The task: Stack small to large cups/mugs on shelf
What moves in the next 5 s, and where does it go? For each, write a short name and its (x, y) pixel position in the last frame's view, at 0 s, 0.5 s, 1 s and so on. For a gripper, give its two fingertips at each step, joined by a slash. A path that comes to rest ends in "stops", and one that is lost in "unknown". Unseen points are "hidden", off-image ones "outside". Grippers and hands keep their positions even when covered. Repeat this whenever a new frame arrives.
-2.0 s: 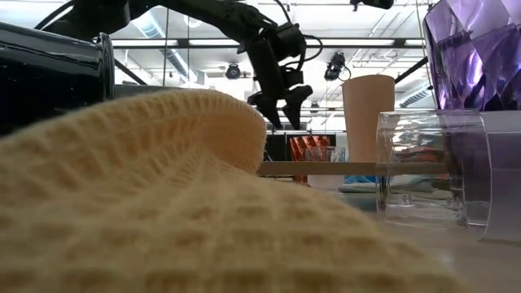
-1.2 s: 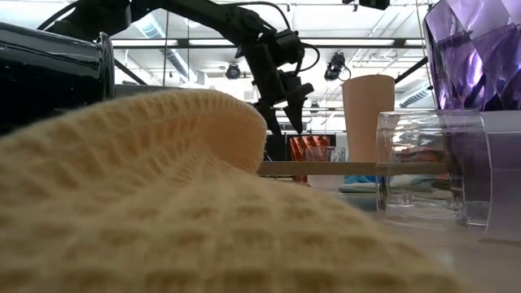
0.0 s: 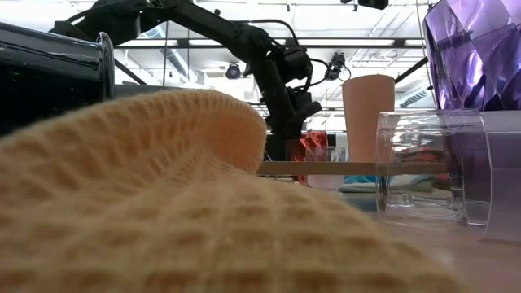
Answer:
orange faceted cup: (310, 159) (303, 124) (295, 76) (291, 66) (298, 91) (301, 100) (301, 108) (308, 114) stops
robot's left gripper: (298, 148)/(299, 148) (292, 115)/(293, 115) (263, 65)/(264, 64) (276, 75)/(277, 74) (288, 92)/(288, 91) (289, 97)/(289, 97) (290, 104)/(290, 104) (295, 111)/(296, 111) stops
robot's right gripper: outside outside outside/(348, 4) stops

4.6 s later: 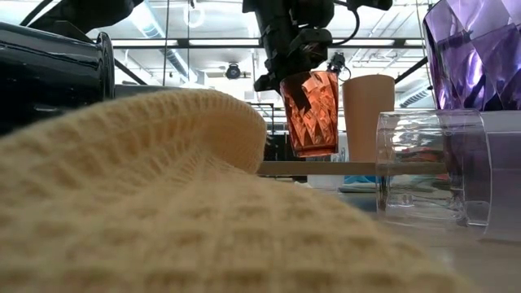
orange faceted cup: (312, 113) (310, 117) (308, 121) stops
robot's left gripper: (299, 111)/(299, 110) (295, 112)/(296, 111) (295, 122)/(295, 122) (295, 123)/(296, 123) (293, 126)/(302, 121) (291, 121)/(304, 113) (291, 95)/(303, 84) outside outside outside outside
robot's right gripper: outside/(348, 4) outside/(348, 4) outside/(348, 4) outside/(348, 4) outside/(348, 4) outside/(348, 4) outside/(348, 4) outside outside outside (417, 7)/(417, 14)

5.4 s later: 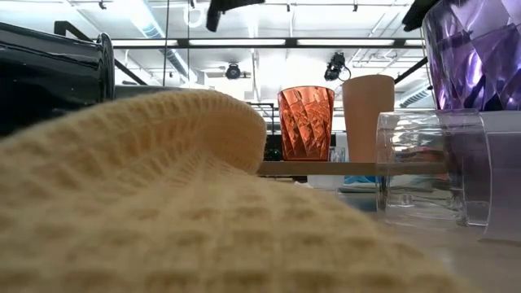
robot's left gripper: outside (233, 4)/outside (230, 19)/(233, 5) (230, 18)/(233, 3) (230, 17)/(233, 3) outside outside outside outside outside outside
robot's right gripper: (401, 18)/(403, 25) (389, 39)/(393, 44) (391, 45)/(394, 50) (396, 55)/(400, 59) (396, 55)/(400, 59) (396, 55)/(400, 59) (399, 58)/(403, 62) (413, 60)/(415, 64) stops

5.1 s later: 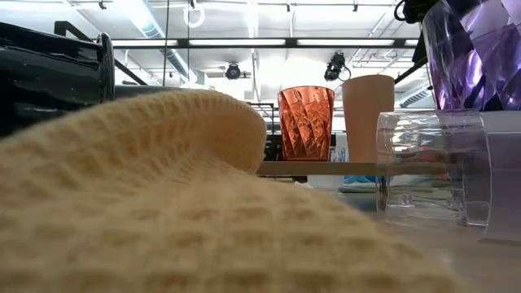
glossy black mug: (45, 91) (45, 91) (45, 91) (45, 91) (45, 88) (41, 77) (20, 45) (12, 45) hidden hidden hidden
yellow waffle cloth: (191, 208) (191, 208) (191, 208) (191, 208) (201, 206) (218, 205) (243, 210) (251, 222) (253, 224) (260, 225) (260, 225)
matte dark grey tumbler: (110, 138) (110, 138) (110, 138) (110, 138) (111, 136) (117, 119) (140, 55) (162, 98) (138, 111) (118, 156) (118, 156)
robot's right gripper: (412, 56)/(414, 61) (412, 56)/(414, 61) (412, 56)/(414, 61) (412, 56)/(414, 61) (412, 56)/(414, 61) (412, 56)/(414, 61) (409, 56)/(411, 60) (409, 55)/(411, 60) (409, 55)/(411, 60) (405, 54)/(407, 58) (400, 51)/(402, 56)

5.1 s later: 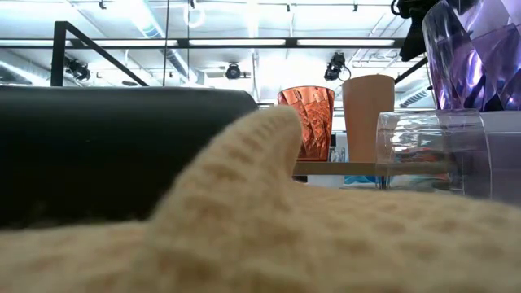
glossy black mug: hidden (246, 2) (260, 14) (257, 41) (246, 21) (220, 44) (219, 73) (226, 99) (230, 112) (233, 116) (234, 119)
robot's left gripper: outside (240, 2)/(241, 2) (247, 28)/(247, 28) (237, 58)/(238, 57) (246, 42)/(246, 41) (229, 64)/(229, 63) (235, 92)/(235, 91) (244, 114)/(244, 114) (251, 125)/(251, 124) (257, 135)/(257, 134) (258, 135)/(258, 134)
robot's right gripper: (399, 50)/(401, 55) (399, 50)/(401, 55) (399, 51)/(401, 55) (398, 51)/(401, 55) (399, 51)/(402, 56) (396, 49)/(399, 54) (387, 46)/(390, 51) (383, 51)/(387, 56) stops

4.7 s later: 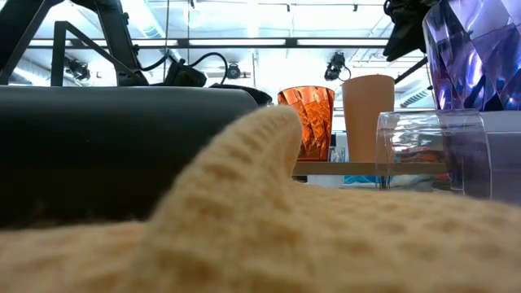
glossy black mug: (234, 118) (234, 120) (237, 125) (238, 126) (238, 127) (239, 128) stops
robot's left gripper: (258, 134)/(258, 133) (257, 137)/(257, 136) (260, 141)/(260, 141) (260, 144)/(260, 142) (258, 151)/(257, 147) (254, 158)/(253, 149) (247, 154)/(246, 146) (248, 153)/(245, 143) (234, 149)/(231, 139) (230, 94)/(228, 85) (223, 9)/outside
robot's right gripper: (382, 50)/(386, 55) (380, 49)/(384, 54) (380, 49)/(384, 54) (380, 49)/(384, 54) (380, 49)/(384, 54) (381, 49)/(384, 54) (381, 49)/(384, 54) (381, 49)/(384, 54) (381, 49)/(384, 54) (380, 51)/(384, 56) (364, 59)/(368, 63)

